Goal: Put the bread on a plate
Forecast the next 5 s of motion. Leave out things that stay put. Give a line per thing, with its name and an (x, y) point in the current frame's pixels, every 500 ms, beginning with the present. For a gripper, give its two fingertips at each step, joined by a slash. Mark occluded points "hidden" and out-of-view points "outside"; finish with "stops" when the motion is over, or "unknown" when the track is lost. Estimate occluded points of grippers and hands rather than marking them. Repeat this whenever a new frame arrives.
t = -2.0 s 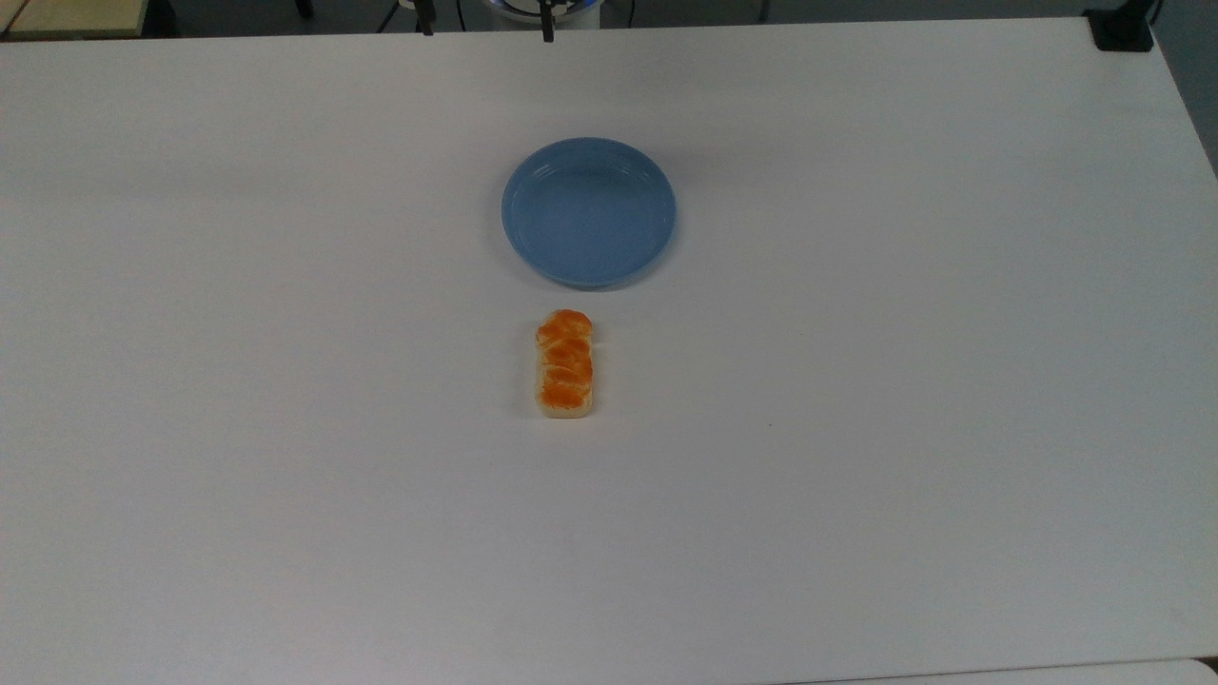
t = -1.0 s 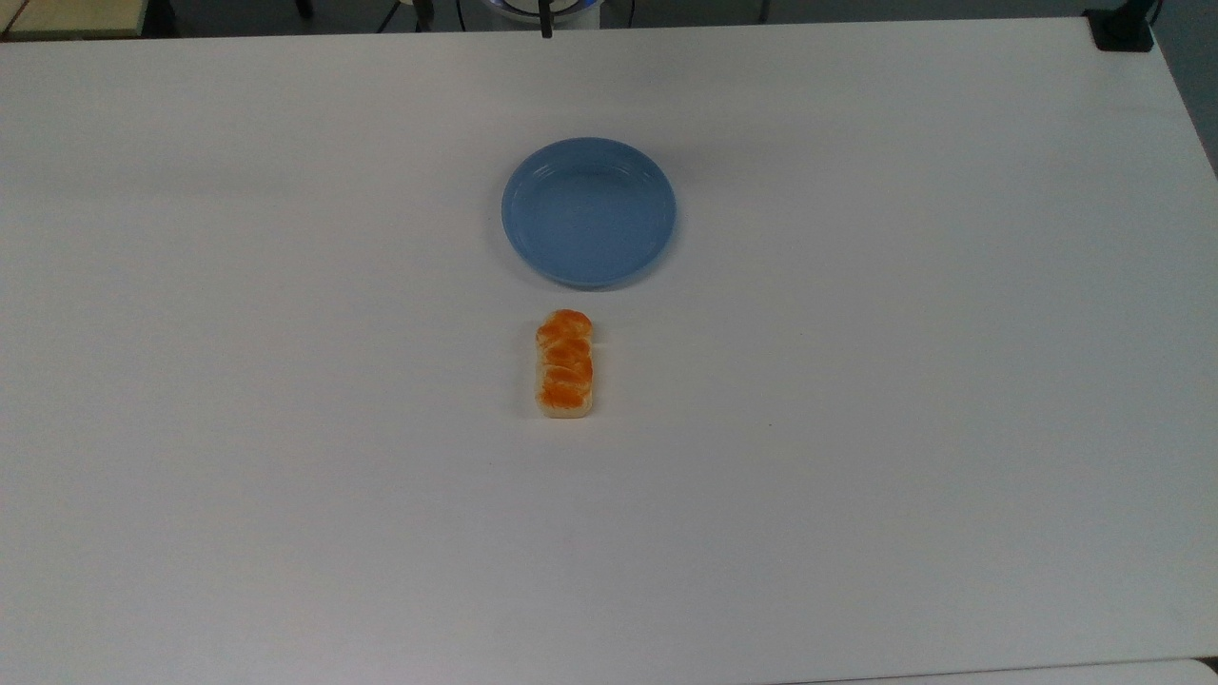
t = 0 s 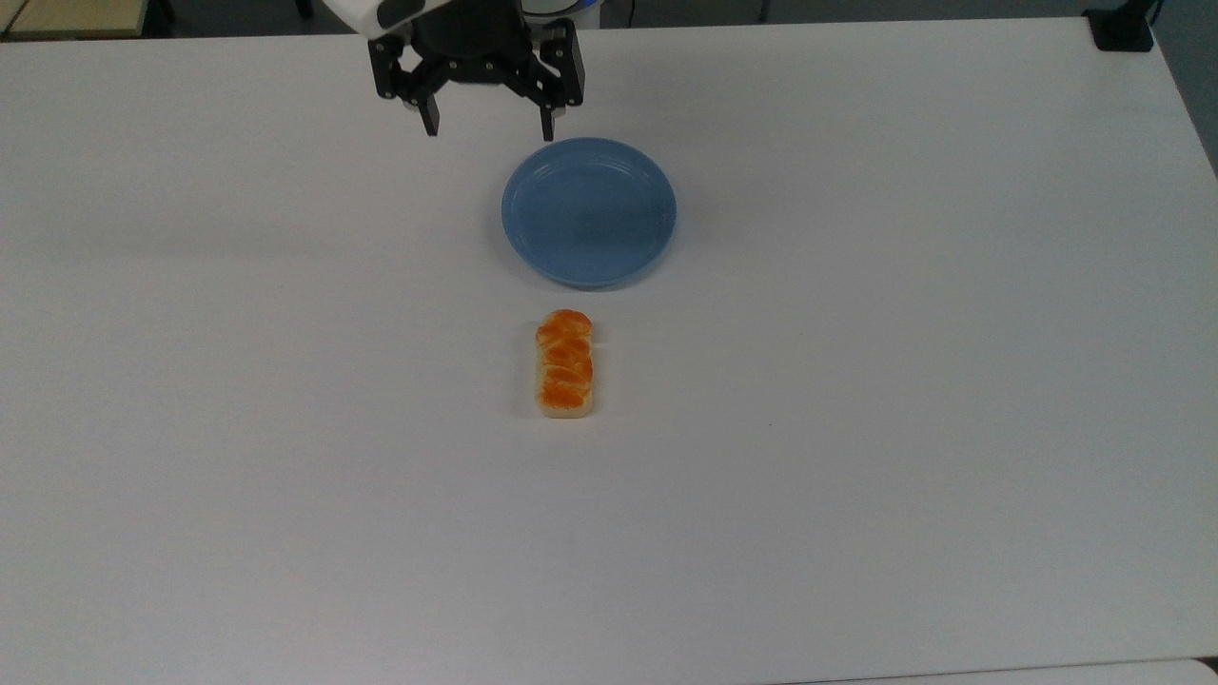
golden bread roll: (565, 363) (565, 363) (565, 363) (568, 369) (567, 307) (581, 197) (595, 191) (589, 208) stops
black two-finger gripper: (432, 133)/(548, 139) (494, 301)/(595, 300) (517, 365)/(610, 361) (539, 385)/(598, 384) (542, 328)/(593, 332) (558, 212)/(605, 217) (570, 207)/(620, 211) (550, 228)/(627, 235) (539, 200)/(631, 210) (488, 107)/(599, 117) (425, 30)/(543, 38)

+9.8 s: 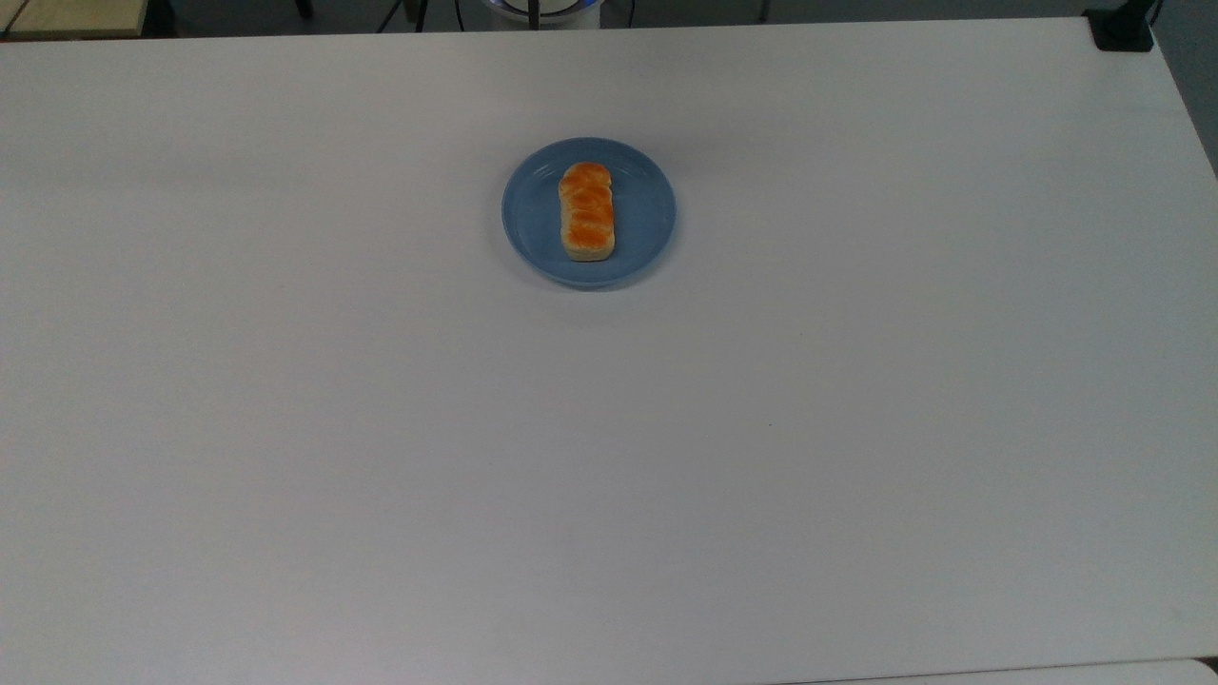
black two-finger gripper: (413, 21)/(533, 29) (413, 21)/(533, 29) (414, 22)/(534, 29) (415, 23)/(535, 30) (419, 24)/(539, 30) (418, 24)/(538, 29) (417, 27)/(536, 34) (419, 39)/(536, 46) (423, 49)/(540, 55) stops

